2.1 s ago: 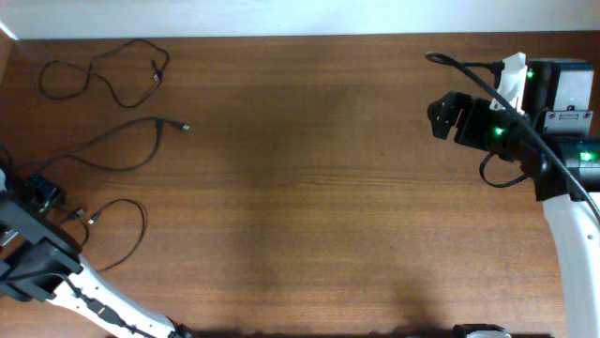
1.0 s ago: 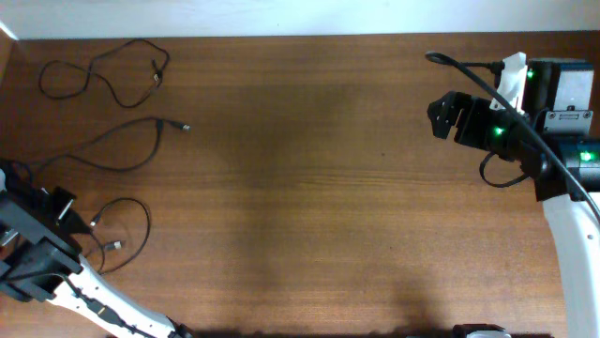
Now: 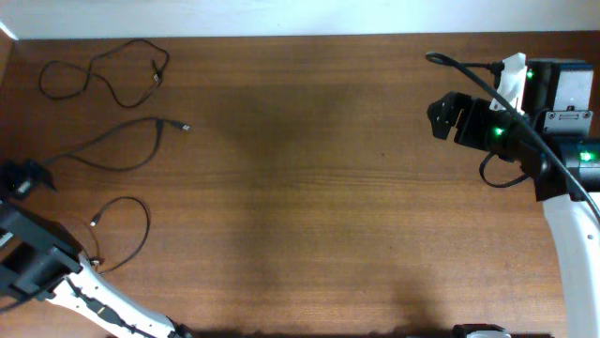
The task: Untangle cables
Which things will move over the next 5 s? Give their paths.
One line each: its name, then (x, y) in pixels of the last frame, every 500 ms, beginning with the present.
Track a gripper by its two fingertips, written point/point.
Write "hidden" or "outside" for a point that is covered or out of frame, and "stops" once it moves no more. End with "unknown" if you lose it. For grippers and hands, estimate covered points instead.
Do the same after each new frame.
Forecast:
robot's left gripper: (20, 229)/(56, 190) (27, 202)/(58, 161) outside/(8, 245) outside/(0, 293) outside (1, 295)/(1, 295) outside outside/(25, 221) outside/(5, 207) (39, 154)/(54, 118) (184, 117)/(217, 98)
robot's right gripper: (431, 111)/(477, 123) (421, 120)/(464, 133) (420, 120)/(464, 132) (421, 119)/(464, 131) (421, 119)/(464, 131) (420, 119)/(464, 131) (421, 119)/(464, 131) (421, 118)/(464, 131) (420, 119)/(464, 131) (417, 124)/(460, 137) (429, 170)/(475, 183)

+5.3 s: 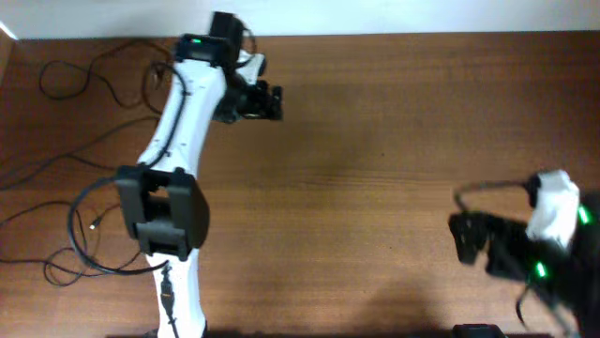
robot's left gripper: (239, 116)/(280, 115) (254, 118)/(296, 124) stops
robot's right gripper: (451, 219)/(504, 231) (480, 270)/(541, 279) (481, 270)/(541, 280) (481, 270)/(541, 280) (481, 270)/(541, 280) (482, 272)/(542, 282) (476, 234)/(537, 241) (441, 213)/(494, 210) (436, 204)/(488, 199) (432, 202)/(482, 197) (436, 204)/(486, 202)

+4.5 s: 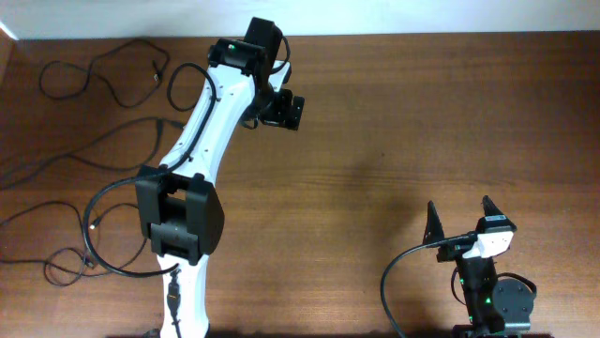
robot's left gripper: (254, 118)/(296, 124) (254, 118)/(296, 124) (254, 118)/(296, 124) (254, 118)/(296, 124) (254, 118)/(296, 124) (252, 121)/(295, 128) (246, 125)/(290, 132) (203, 172)/(253, 182) (170, 216)/(226, 226) (162, 218)/(216, 219) (154, 199)/(207, 197)

